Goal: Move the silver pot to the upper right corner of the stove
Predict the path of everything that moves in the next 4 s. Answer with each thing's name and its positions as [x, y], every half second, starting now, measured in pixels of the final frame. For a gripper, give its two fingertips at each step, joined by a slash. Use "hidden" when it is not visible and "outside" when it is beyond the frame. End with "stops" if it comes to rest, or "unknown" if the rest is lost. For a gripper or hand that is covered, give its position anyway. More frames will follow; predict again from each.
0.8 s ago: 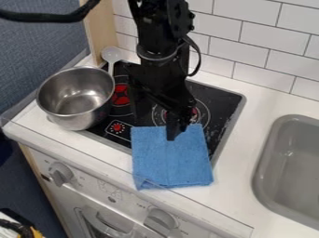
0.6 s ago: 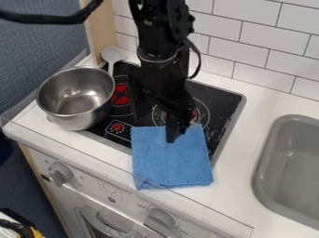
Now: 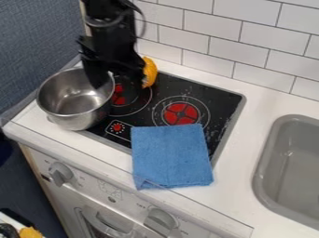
silver pot: [76, 98] [77, 98] [81, 97] [84, 97] [99, 90] [164, 73] [210, 71] [208, 89] [209, 90]
black gripper: [98, 88]/[130, 99] [94, 97]/[122, 110] [101, 102]/[118, 112] [107, 105]/[115, 112] [125, 96]/[132, 102] [188, 83]/[195, 89] [231, 80]/[238, 87] [224, 98]/[235, 107] [214, 90]/[242, 103]

